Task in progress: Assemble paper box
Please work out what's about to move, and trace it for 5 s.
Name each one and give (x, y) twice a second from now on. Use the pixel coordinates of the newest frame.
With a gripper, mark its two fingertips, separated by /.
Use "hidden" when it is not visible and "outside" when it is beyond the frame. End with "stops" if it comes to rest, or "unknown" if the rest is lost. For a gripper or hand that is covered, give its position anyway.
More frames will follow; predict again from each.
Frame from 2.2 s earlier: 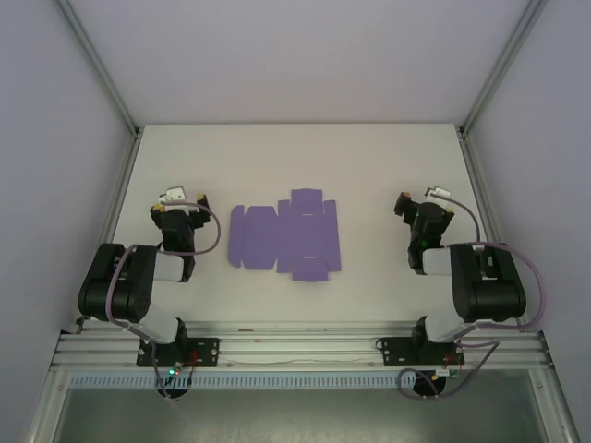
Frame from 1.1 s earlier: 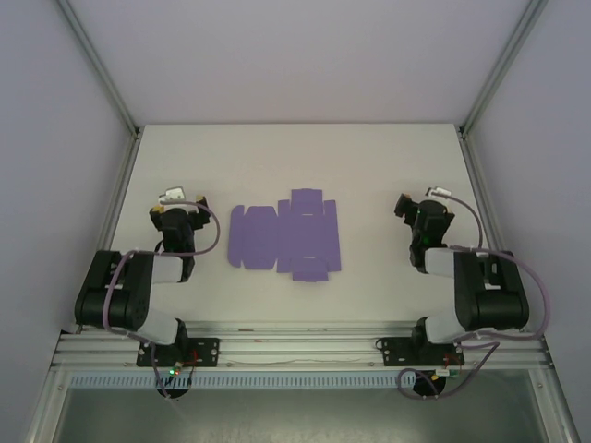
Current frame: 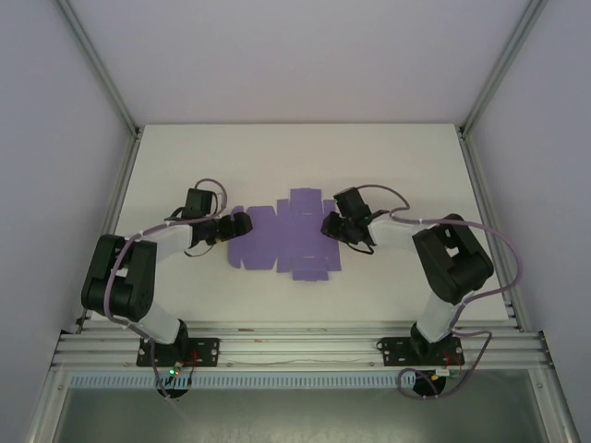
purple paper box: (286, 234) (289, 228) (288, 208) (295, 177) (301, 180) (304, 199) (305, 228) (301, 246) (297, 250) (292, 253) (289, 257)
left gripper: (249, 220)/(248, 229) (253, 221)/(251, 228) (258, 199)/(254, 205) (253, 182)/(248, 187) (248, 184)/(241, 195) (242, 188)/(235, 200) (235, 191)/(230, 202) (259, 190)/(255, 200) (282, 197)/(279, 206) (290, 207)/(286, 215) (286, 213)/(282, 221)
right gripper: (325, 221)/(325, 231) (327, 218)/(327, 227) (343, 193)/(344, 202) (349, 192)/(353, 199) (354, 202)/(358, 209) (351, 212)/(354, 219) (342, 224)/(343, 230) (327, 236)/(329, 242) (317, 242)/(319, 247) (316, 246)/(318, 251) (318, 251)/(320, 257)

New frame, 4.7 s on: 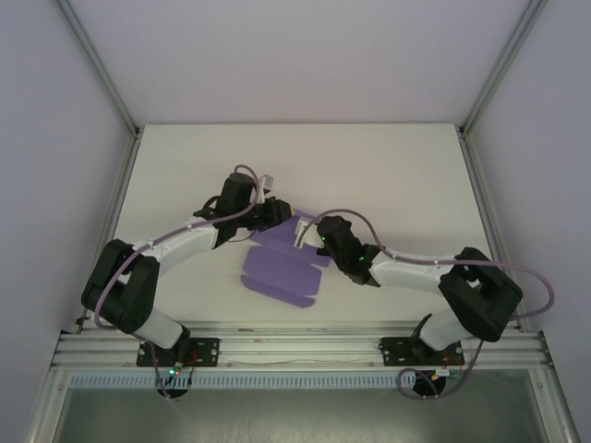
purple paper box: (289, 255) (290, 258) (291, 262) (291, 264) (287, 264) (287, 262) (293, 256) (299, 250) (303, 246) stops
left gripper: (294, 210)/(289, 218) (281, 215)/(277, 224) (257, 234)/(254, 243) (249, 247)/(247, 255) (264, 247)/(260, 254) (268, 247)/(263, 253) (257, 231)/(254, 240) (244, 212)/(243, 223) (252, 210)/(250, 221) (272, 218)/(271, 227) (280, 224)/(277, 233)
right gripper: (317, 248)/(319, 254) (319, 253)/(321, 258) (320, 256)/(322, 262) (322, 258)/(324, 263) (322, 258)/(324, 264) (324, 257)/(326, 262) (323, 241)/(325, 247) (323, 220)/(324, 229) (322, 212)/(323, 221) stops

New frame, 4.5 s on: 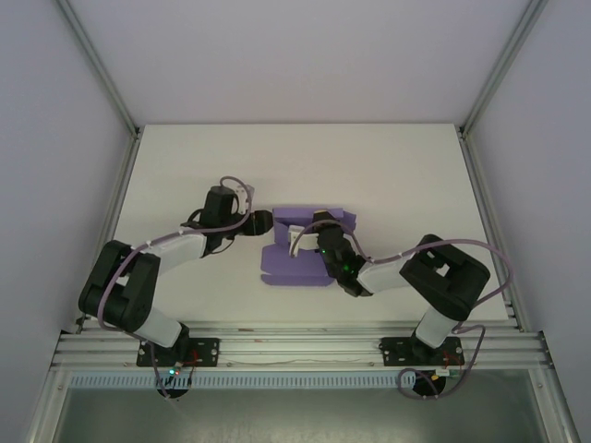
purple paper box: (305, 245) (305, 243) (305, 242) (305, 244) (306, 248) (309, 251) (314, 254) (313, 255) (312, 253) (309, 250) (304, 249)
left gripper: (272, 218)/(271, 227) (280, 224)/(277, 233) (287, 229)/(284, 239) (291, 232)/(288, 243) (294, 233)/(289, 245) (296, 235)/(291, 248) (299, 238)/(293, 251) (302, 234)/(297, 246) (303, 230)/(297, 242) (296, 228)/(291, 241) (292, 229)/(287, 241)
right gripper: (320, 210)/(322, 221) (322, 211)/(323, 221) (323, 212)/(325, 221) (327, 209)/(322, 230) (333, 203)/(316, 244) (328, 204)/(316, 241) (316, 211)/(319, 227) (313, 212)/(319, 223) (319, 212)/(325, 224) (331, 223)/(337, 236) (335, 235)/(343, 249)

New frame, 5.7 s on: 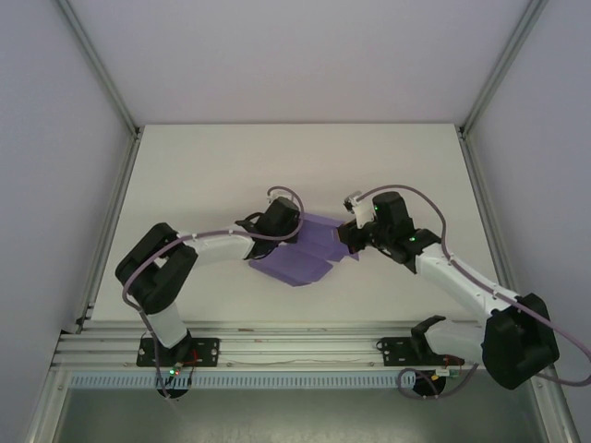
purple paper box: (302, 248) (300, 250) (301, 251) (302, 249) (298, 245) (292, 247) (292, 243) (294, 238) stops
left gripper: (298, 230)/(294, 240) (294, 234)/(288, 245) (294, 231)/(289, 245) (292, 233)/(287, 245) (282, 232)/(277, 244) (278, 234)/(274, 245) (278, 234)/(274, 244) (279, 233)/(276, 243) (278, 233)/(275, 243) stops
right gripper: (335, 232)/(347, 248) (337, 232)/(349, 250) (336, 232)/(349, 251) (340, 236)/(350, 250) (345, 221)/(350, 237) (332, 223)/(337, 237) (333, 225)/(338, 241) (338, 226)/(342, 245) (338, 226)/(340, 246) (332, 226)/(335, 246) (327, 225)/(330, 246)

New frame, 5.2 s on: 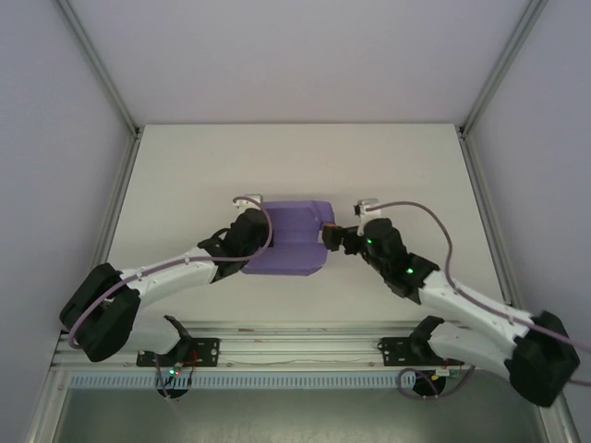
purple paper box: (289, 237) (288, 240) (286, 243) (287, 241) (292, 232) (296, 227) (297, 228) (299, 229) (297, 228) (297, 228) (296, 249)
left gripper: (273, 234)/(272, 245) (273, 236)/(271, 246) (273, 238)/(271, 248) (274, 238)/(272, 248) (277, 235)/(274, 245) (279, 233)/(276, 243) (279, 234)/(277, 244) (280, 235)/(278, 245) (281, 233)/(279, 243) (282, 230)/(280, 240) (287, 232)/(279, 243)
right gripper: (325, 225)/(328, 246) (322, 232)/(326, 249) (318, 238)/(324, 252) (310, 235)/(318, 247) (294, 219)/(304, 231) (289, 210)/(298, 223) (299, 212)/(306, 227) (308, 215)/(313, 230) (309, 215)/(314, 230) (308, 211)/(313, 230) (340, 204)/(341, 225)

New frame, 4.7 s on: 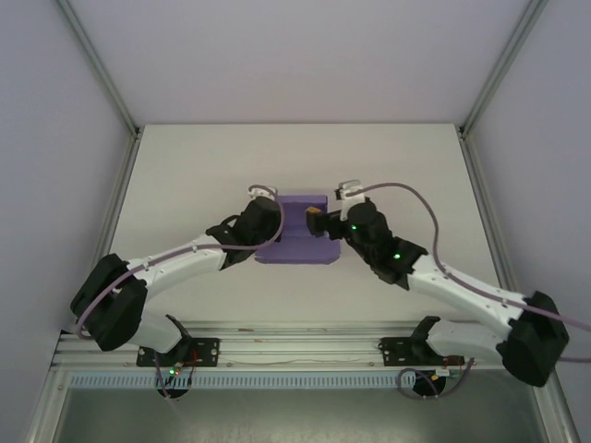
purple paper box: (298, 230) (297, 256) (301, 258) (300, 257) (299, 256) (299, 256) (297, 253) (296, 248) (298, 242) (299, 237) (299, 235)
left gripper: (282, 230)/(280, 240) (293, 234)/(283, 245) (312, 241)/(300, 248) (318, 239)/(305, 245) (325, 237)/(310, 243) (287, 189)/(279, 209) (250, 208)/(247, 225) (245, 217)/(242, 233) (262, 220)/(255, 234) (278, 222)/(269, 236) (276, 218)/(263, 229)
right gripper: (309, 209)/(313, 231) (352, 205)/(352, 226) (356, 216)/(357, 235) (362, 216)/(362, 236) (368, 217)/(368, 238) (333, 240)/(341, 255) (310, 235)/(320, 246) (304, 231)/(314, 241) (309, 227)/(320, 240) (315, 224)/(325, 238) (322, 218)/(333, 229)

